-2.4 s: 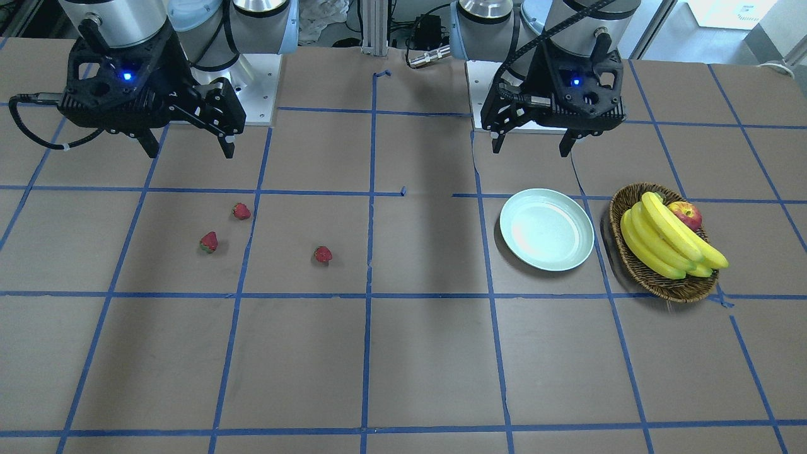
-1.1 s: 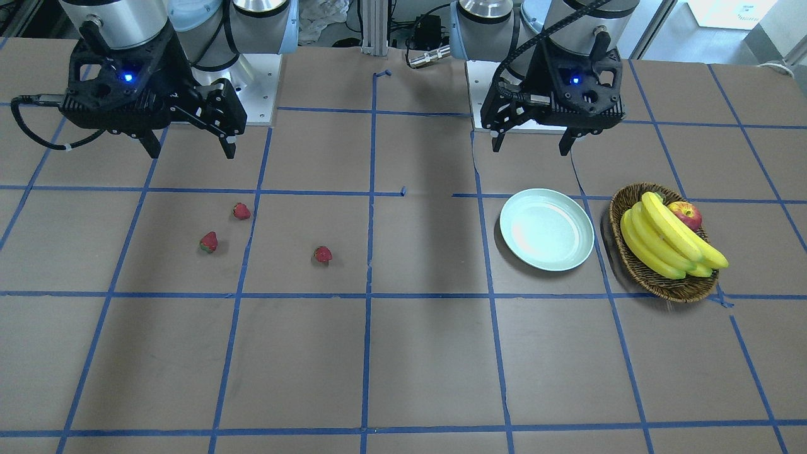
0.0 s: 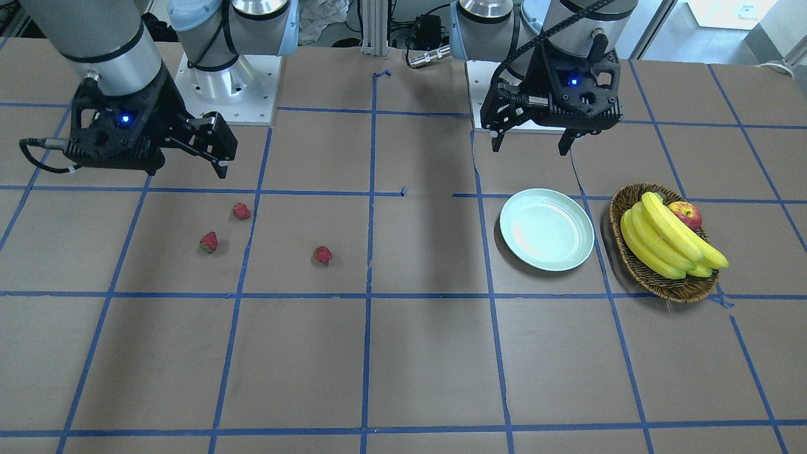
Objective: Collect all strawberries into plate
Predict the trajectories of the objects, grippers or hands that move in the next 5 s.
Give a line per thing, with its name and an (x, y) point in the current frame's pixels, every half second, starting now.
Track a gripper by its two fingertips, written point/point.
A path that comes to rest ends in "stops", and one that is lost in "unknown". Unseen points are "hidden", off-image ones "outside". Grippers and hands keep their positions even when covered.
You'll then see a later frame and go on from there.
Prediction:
red strawberry: (209, 242) (209, 242) (209, 242) (216, 245) (231, 251) (245, 256) (283, 254) (356, 240) (381, 238) (388, 241) (389, 239)
robot's right gripper: (211, 184)/(150, 179) (212, 217)/(164, 213) (222, 234)/(178, 233) (225, 241)/(185, 240) (218, 241)/(202, 240) (226, 256)/(211, 255) (304, 251)/(288, 249) (376, 233)/(361, 232) (387, 239)/(373, 238) (398, 237)/(374, 237) (350, 233)/(306, 230)

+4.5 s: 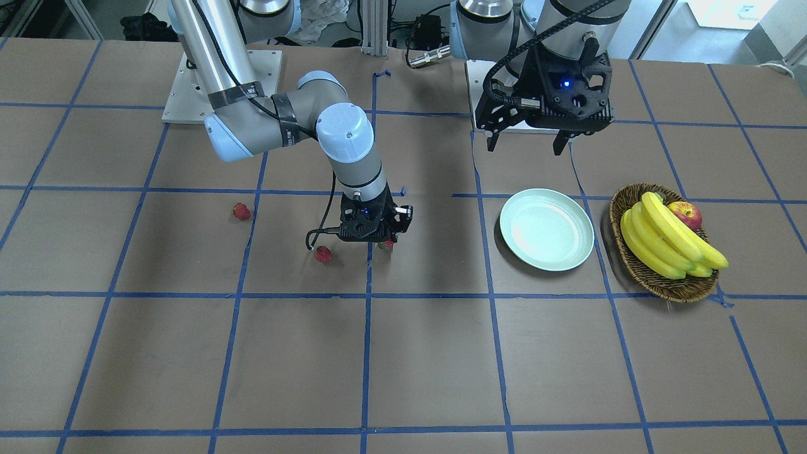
red strawberry: (241, 211) (241, 211) (241, 211) (241, 211) (241, 211) (241, 211) (262, 224) (284, 237) (361, 243) (411, 247) hidden
robot's right gripper: (398, 237)/(375, 237) (355, 233)/(312, 230) (284, 225)/(240, 226) (262, 206)/(219, 210) (257, 205)/(224, 207) (249, 207)/(229, 209) (249, 217)/(235, 218) (296, 235)/(282, 235) (384, 240)/(369, 240) (427, 240)/(413, 239) (438, 238)/(407, 236)

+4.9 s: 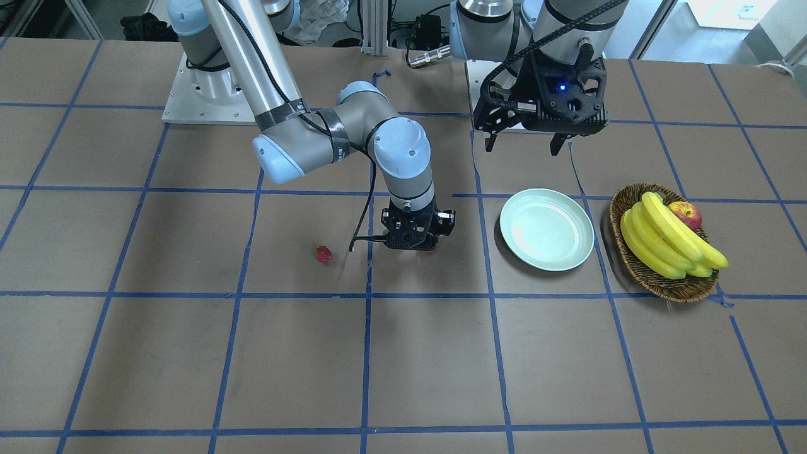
red strawberry: (323, 255) (323, 255) (323, 255) (323, 255) (323, 256) (334, 258) (370, 256) (389, 264) (408, 273) stops
robot's right gripper: (435, 239)/(413, 238) (412, 233)/(369, 226) (350, 242)/(308, 232) (336, 255)/(298, 245) (333, 261)/(306, 254) (334, 263)/(319, 259) (382, 259)/(367, 257) (416, 262)/(401, 261) (415, 261)/(378, 257) (339, 226)/(291, 218) (267, 189)/(211, 179)

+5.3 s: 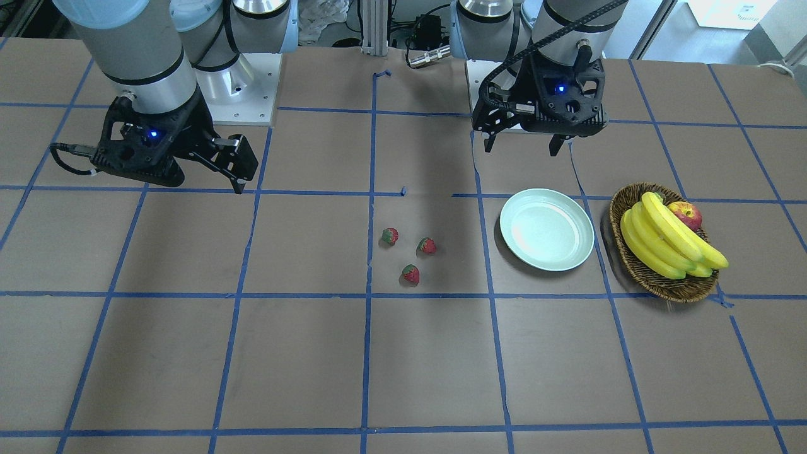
robot's left gripper: (549, 152)/(490, 149) (545, 160)/(486, 158) (507, 206)/(452, 206) (474, 248)/(427, 248) (451, 249)/(414, 249) (446, 247)/(416, 247) (441, 253)/(425, 253) (493, 235)/(476, 235) (544, 222)/(528, 221) (543, 229)/(502, 228) (499, 252)/(454, 256)
robot's right gripper: (238, 189)/(178, 177) (235, 173)/(170, 167) (253, 154)/(190, 153) stops

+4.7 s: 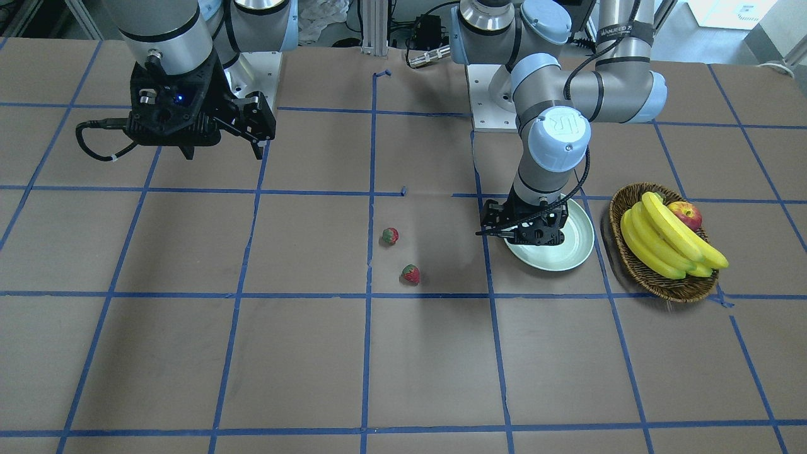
red strawberry: (410, 274) (410, 274) (410, 274) (410, 274) hidden hidden hidden hidden hidden (536, 219) (536, 219)
robot's left gripper: (525, 240)/(481, 241) (472, 268)/(428, 273) (435, 278)/(397, 286) (420, 279)/(405, 282) (457, 263)/(442, 265) (510, 229)/(495, 229) (531, 220)/(508, 219) (537, 226)/(494, 226) (467, 231)/(424, 235) (419, 237)/(382, 239) (405, 240)/(381, 241)

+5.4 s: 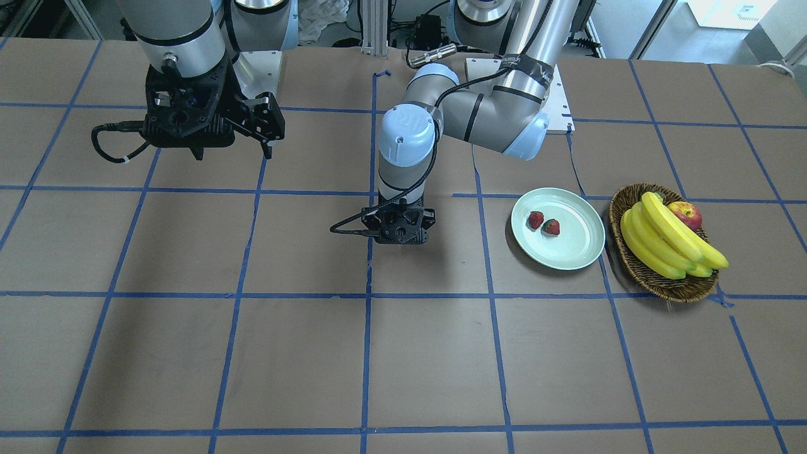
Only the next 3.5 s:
robot's left gripper: (406, 242)/(391, 242) (469, 228)/(453, 228) (550, 218)/(534, 216) (585, 218)/(569, 217) (599, 230)/(553, 229) (584, 188)/(526, 186) (571, 169)/(509, 167) (571, 169)/(510, 167)
robot's right gripper: (267, 155)/(204, 155) (267, 155)/(204, 155) (268, 154)/(205, 155) (268, 155)/(205, 156) (268, 155)/(206, 156) (268, 155)/(205, 156) (262, 155)/(198, 155) (254, 150)/(187, 150)

